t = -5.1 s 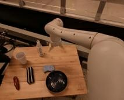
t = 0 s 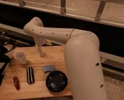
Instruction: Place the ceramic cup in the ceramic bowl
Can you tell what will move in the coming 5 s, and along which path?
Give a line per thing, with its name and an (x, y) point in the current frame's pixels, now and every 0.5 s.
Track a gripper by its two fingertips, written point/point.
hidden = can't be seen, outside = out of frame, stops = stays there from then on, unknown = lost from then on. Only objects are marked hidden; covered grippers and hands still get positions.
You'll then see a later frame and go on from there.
robot's right gripper: (39, 53)/(50, 45) (38, 53)/(49, 45) (37, 53)/(48, 45) (36, 53)/(47, 45) (36, 52)/(46, 44) (35, 52)/(45, 44) (35, 52)/(45, 44) (34, 53)/(43, 44) (33, 54)/(42, 45) (32, 55)/(41, 46) (29, 59)/(39, 51)

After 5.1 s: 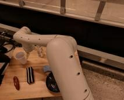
translucent white cup: (21, 58) (21, 58) (21, 57) (21, 57) (21, 57) (20, 57) (20, 57) (20, 56) stops
robot's right gripper: (28, 59)/(38, 51) (22, 59)/(34, 52) (17, 54)/(28, 48) (17, 55)/(28, 49) (16, 56)/(27, 50) (17, 57)/(28, 51) (18, 57)/(29, 52) (20, 60)/(31, 55) (23, 58)/(28, 56) (25, 57)/(26, 56) (24, 54)/(25, 54)

